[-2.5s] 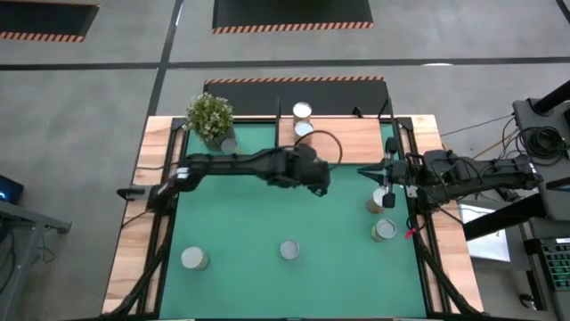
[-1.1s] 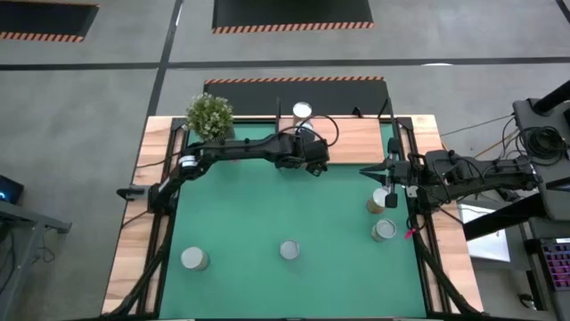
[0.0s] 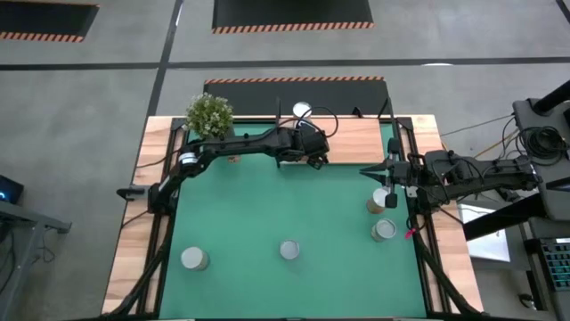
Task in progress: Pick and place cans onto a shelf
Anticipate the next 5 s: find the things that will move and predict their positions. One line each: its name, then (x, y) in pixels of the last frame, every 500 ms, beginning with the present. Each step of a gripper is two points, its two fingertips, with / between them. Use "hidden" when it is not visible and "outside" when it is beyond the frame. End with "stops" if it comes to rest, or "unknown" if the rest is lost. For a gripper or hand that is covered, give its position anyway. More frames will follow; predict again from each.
robot's left gripper: (296, 142)/(311, 152) (296, 144)/(311, 153) (296, 144)/(311, 153) (296, 145)/(311, 154) (295, 144)/(312, 154) (292, 144)/(310, 156) (295, 165)/(300, 187) (285, 188)/(290, 214) (261, 173)/(268, 198) (253, 173)/(257, 188) (244, 196)/(244, 196)
robot's right gripper: (359, 173)/(359, 172) (359, 173)/(359, 172) (359, 173)/(359, 172) (359, 173)/(359, 172) (359, 173)/(359, 173) (359, 173)/(359, 173) (358, 172)/(358, 172) (357, 172)/(357, 172) (350, 173)/(350, 173) (340, 175)/(340, 175) (335, 167)/(335, 167)

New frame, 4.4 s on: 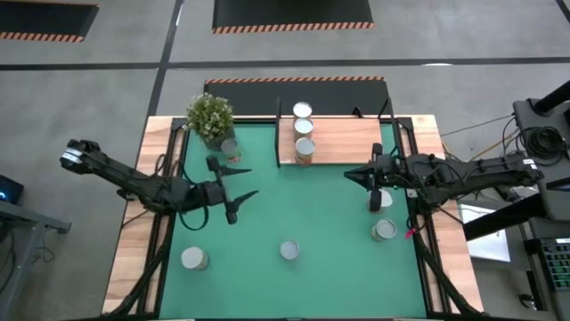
robot's left gripper: (252, 171)/(258, 189) (249, 197)/(249, 198) (238, 193)/(238, 193) stops
robot's right gripper: (343, 175)/(343, 175) (335, 169)/(335, 169) (333, 163)/(333, 163) (352, 177)/(352, 177) (385, 195)/(385, 195) (381, 196)/(389, 192) (376, 198)/(394, 190) (376, 197)/(395, 188) (376, 201)/(394, 192) (375, 200)/(394, 192) (371, 202)/(389, 194)

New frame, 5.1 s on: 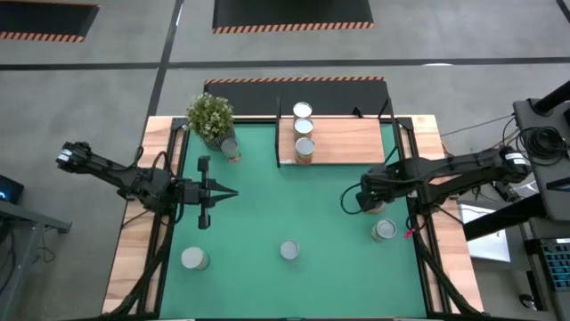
can with reddish-brown label: (377, 201) (377, 201) (377, 201) (377, 201) (377, 201) (376, 200) (375, 200) (355, 175) (340, 141) (336, 136) (335, 133)
robot's right gripper: (367, 204)/(384, 197) (372, 199)/(390, 191) (370, 198)/(388, 191) (367, 199)/(386, 192) (368, 198)/(387, 191) (373, 202)/(391, 195) (368, 201)/(384, 195) (343, 182)/(356, 172) (339, 152)/(344, 136) (335, 139)/(338, 125) (333, 137)/(337, 121)

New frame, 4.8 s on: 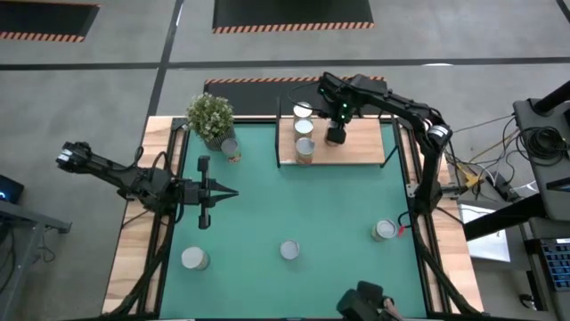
can with reddish-brown label: (335, 134) (335, 133) (335, 134) (333, 131) (330, 126) (327, 122) stops
robot's right gripper: (332, 136)/(336, 122) (334, 131)/(340, 115) (336, 145)/(339, 138) (341, 142)/(341, 142) (333, 131)/(333, 131) (335, 126)/(335, 126) (327, 133)/(327, 133) (328, 130)/(328, 130) (333, 130)/(333, 130) (334, 122)/(334, 122) (337, 125)/(337, 125)

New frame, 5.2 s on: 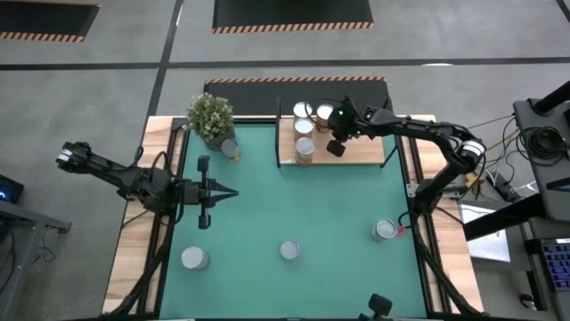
robot's left gripper: (238, 193)/(238, 193) (239, 180)/(239, 180) (256, 198)/(256, 198) (258, 204)/(258, 204) (227, 241)/(227, 241) (190, 258)/(193, 262) (185, 252)/(201, 266) (181, 248)/(198, 264) (182, 248)/(199, 264) (183, 251)/(200, 266) (186, 255)/(199, 268)
robot's right gripper: (332, 132)/(332, 132) (328, 149)/(328, 149) (343, 197)/(343, 197) (352, 213)/(352, 213) (320, 207)/(320, 207) stops

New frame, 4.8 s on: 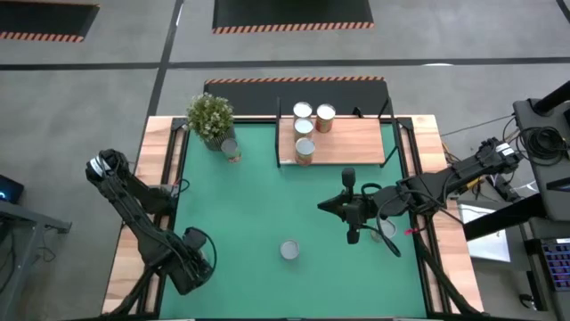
robot's left gripper: (186, 252)/(200, 267) (203, 257)/(215, 274) (264, 214)/(266, 235) (223, 244)/(228, 262) (211, 259)/(219, 278) (217, 257)/(231, 273) (212, 259)/(229, 276) (206, 260)/(222, 277) (207, 261)/(223, 279) (209, 259)/(225, 277) (212, 261)/(228, 278)
robot's right gripper: (318, 206)/(318, 206) (320, 205)/(320, 205) (333, 199)/(333, 199) stops

